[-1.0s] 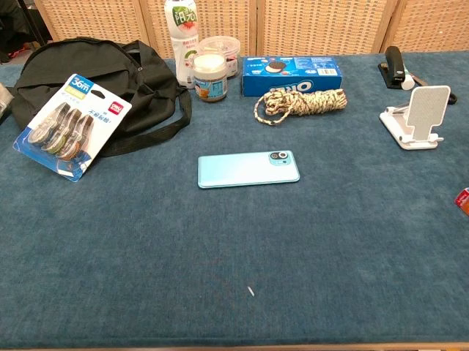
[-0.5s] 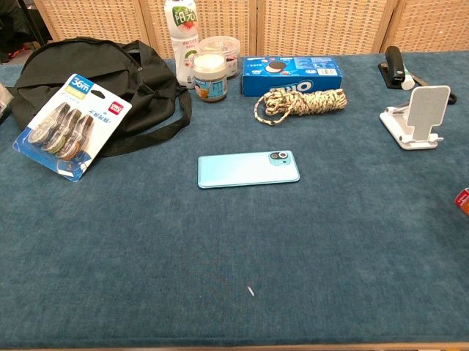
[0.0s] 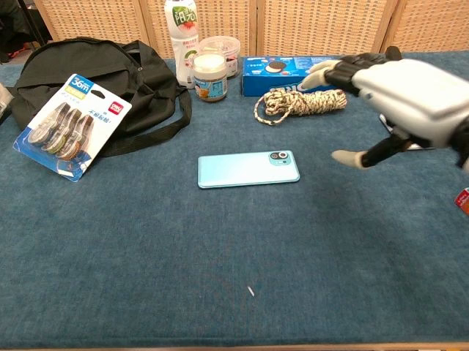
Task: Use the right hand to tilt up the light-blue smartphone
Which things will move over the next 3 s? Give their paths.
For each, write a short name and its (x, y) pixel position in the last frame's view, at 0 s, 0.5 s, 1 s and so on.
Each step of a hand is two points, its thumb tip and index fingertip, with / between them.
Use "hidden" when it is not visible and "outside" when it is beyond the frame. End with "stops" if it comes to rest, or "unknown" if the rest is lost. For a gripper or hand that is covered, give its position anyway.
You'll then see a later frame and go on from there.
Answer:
light-blue smartphone: (248, 169) (248, 169) (248, 169) (248, 169) (248, 169) (243, 154) (243, 137)
five-fingered robot hand: (333, 154)/(302, 86) (276, 181)/(246, 137) (273, 191)/(244, 152) (267, 185)/(240, 148) (265, 185)/(240, 156) (260, 158)/(240, 150) (262, 126)/(248, 122)

